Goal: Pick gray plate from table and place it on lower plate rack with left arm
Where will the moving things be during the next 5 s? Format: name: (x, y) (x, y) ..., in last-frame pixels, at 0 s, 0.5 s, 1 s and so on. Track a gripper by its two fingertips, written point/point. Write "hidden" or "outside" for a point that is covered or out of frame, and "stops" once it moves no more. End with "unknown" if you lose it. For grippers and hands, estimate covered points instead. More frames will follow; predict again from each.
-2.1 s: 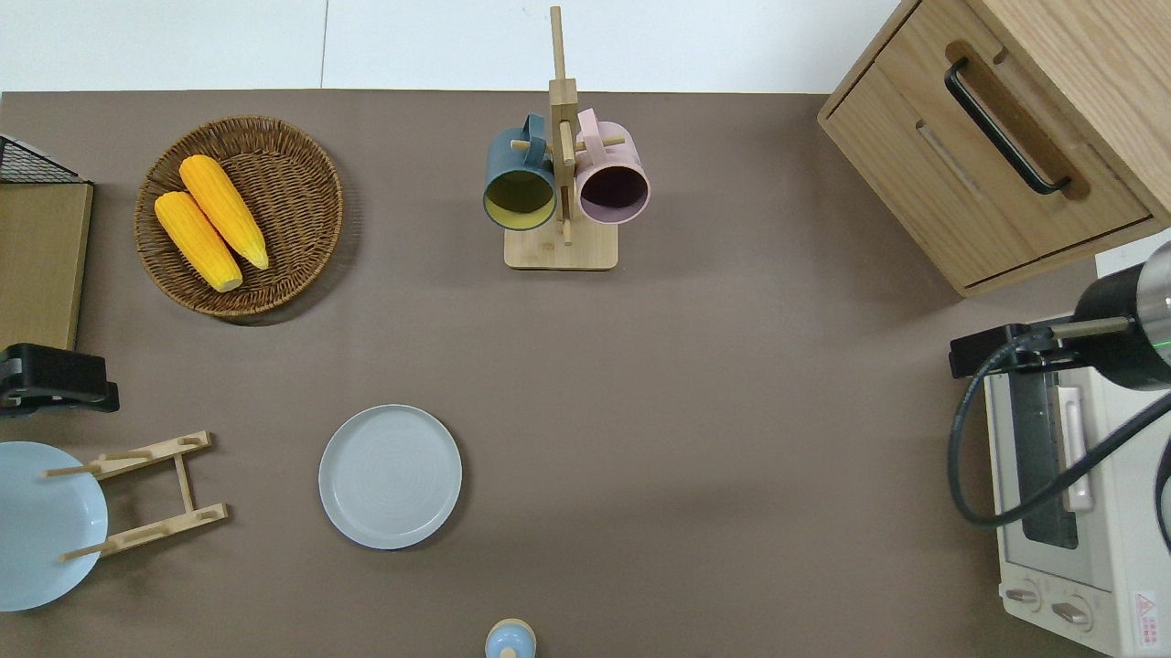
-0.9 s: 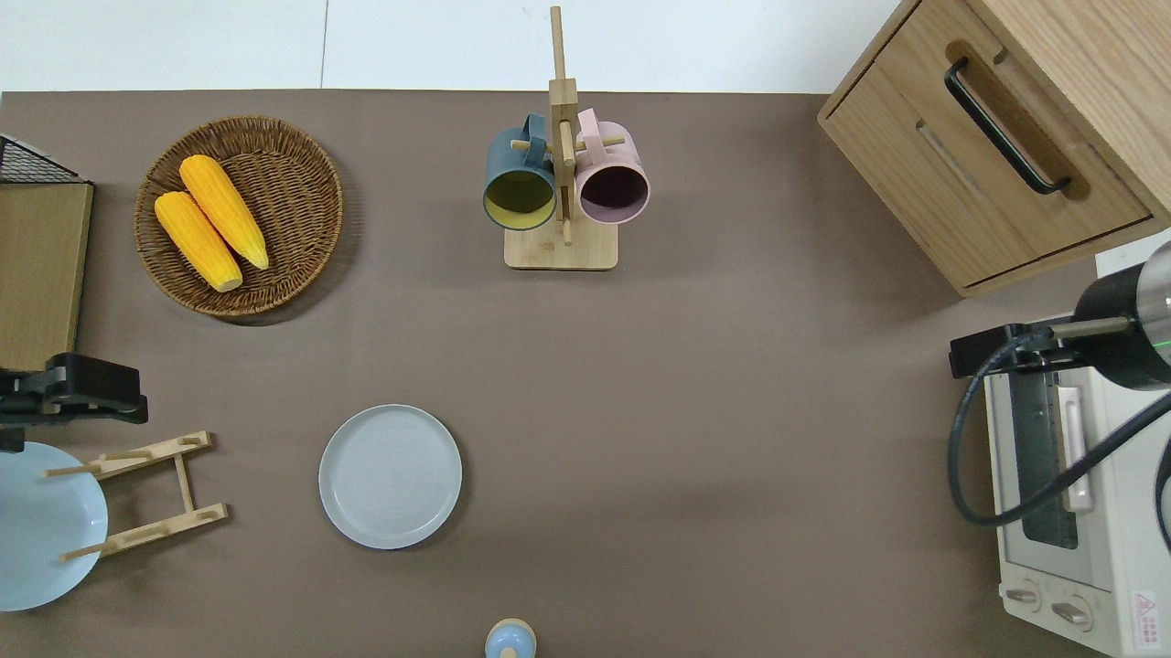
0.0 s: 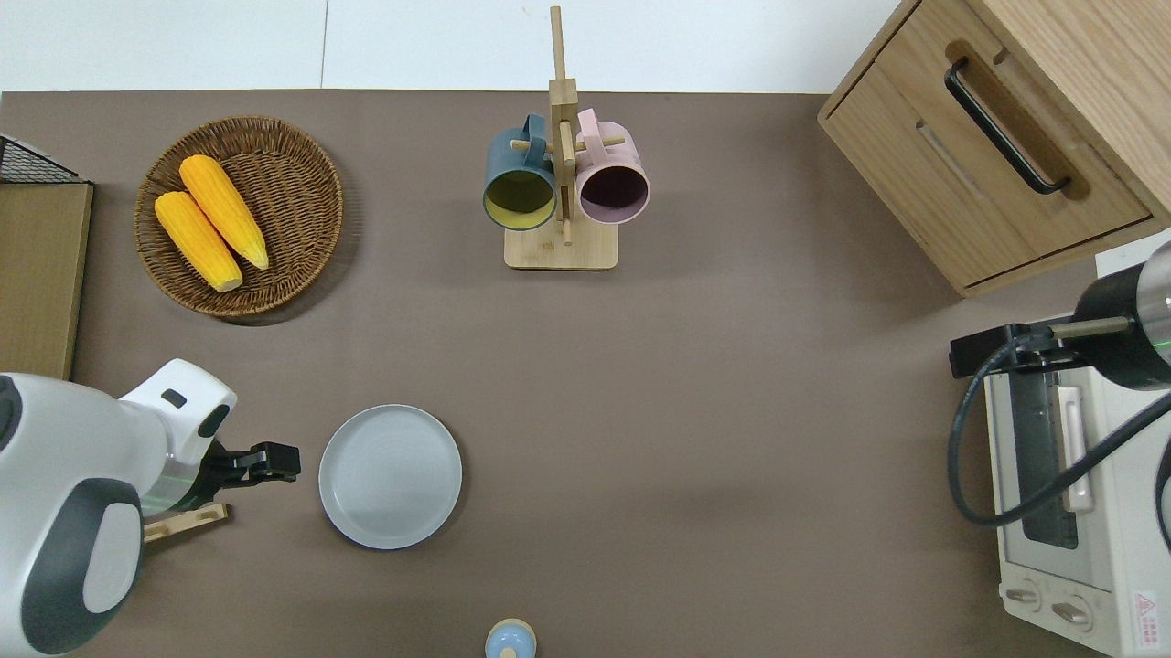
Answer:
gray plate: (390, 475) (390, 475) (390, 475) (391, 475) (393, 473) (393, 473) (393, 473) (385, 474) (370, 475) (329, 487) (201, 501)
left gripper: (296, 461)/(293, 473) (327, 474)/(322, 484) (349, 474)/(342, 482) (360, 470)/(350, 478) (355, 472)/(347, 479) (353, 472)/(346, 479) (352, 472)/(345, 479) (339, 467)/(333, 476) (319, 458)/(314, 470) (281, 462)/(275, 474) (170, 467)/(164, 480)

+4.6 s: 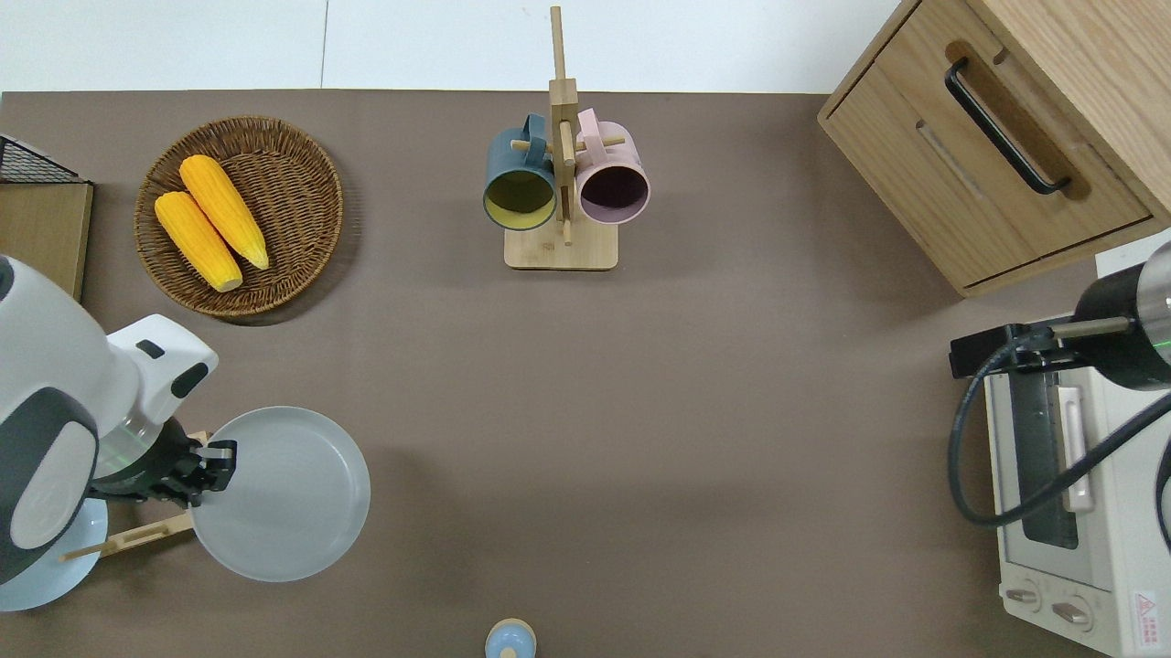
gray plate: (280, 493) (182, 503) (83, 513) (57, 514) (80, 509) (96, 504) (110, 498) (123, 493) stops
left gripper: (234, 464)/(229, 477) (153, 468)/(148, 481) (73, 472)/(67, 485) (58, 468)/(53, 480) (87, 459)/(83, 471) (108, 453)/(105, 464) (126, 447)/(123, 458) (143, 442)/(139, 453) (160, 440)/(152, 454) (182, 435)/(175, 452) (194, 425)/(187, 443)

